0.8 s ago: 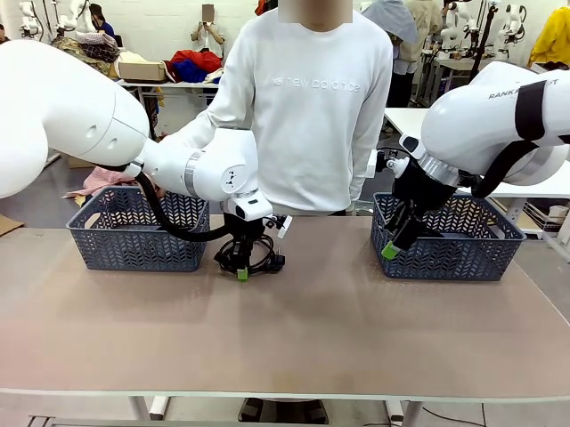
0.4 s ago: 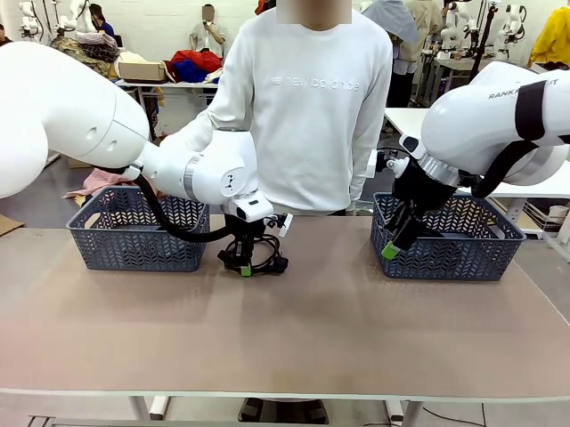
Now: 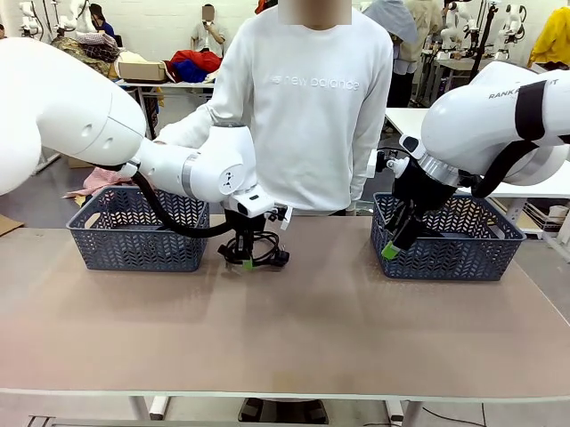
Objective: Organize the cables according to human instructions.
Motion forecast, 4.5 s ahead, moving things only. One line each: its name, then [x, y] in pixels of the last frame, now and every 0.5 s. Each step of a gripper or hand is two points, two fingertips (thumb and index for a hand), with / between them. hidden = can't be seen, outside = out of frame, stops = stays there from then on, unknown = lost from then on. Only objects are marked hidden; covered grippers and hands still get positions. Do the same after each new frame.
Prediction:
coiled black power cable: [253, 250] [249, 216] [224, 184] [178, 170] [156, 189] [156, 195] [157, 204] [160, 223] [162, 235] [162, 235]
hand on the left: outside [183, 188]/[172, 194] [244, 216]/[240, 224] [246, 218]/[242, 227] [247, 219]/[243, 228] [246, 219]/[243, 228] [245, 219]/[242, 228] [243, 220]/[239, 229] [240, 221]/[236, 230] [237, 222]/[233, 230]
robot's left gripper: [248, 268]/[250, 264] [245, 235]/[246, 231] [218, 199]/[219, 196] [171, 186]/[172, 183] [149, 205]/[151, 202] [150, 213]/[151, 209] [152, 217]/[154, 209] [150, 215]/[156, 197] [147, 211]/[156, 191] [150, 212]/[158, 193]

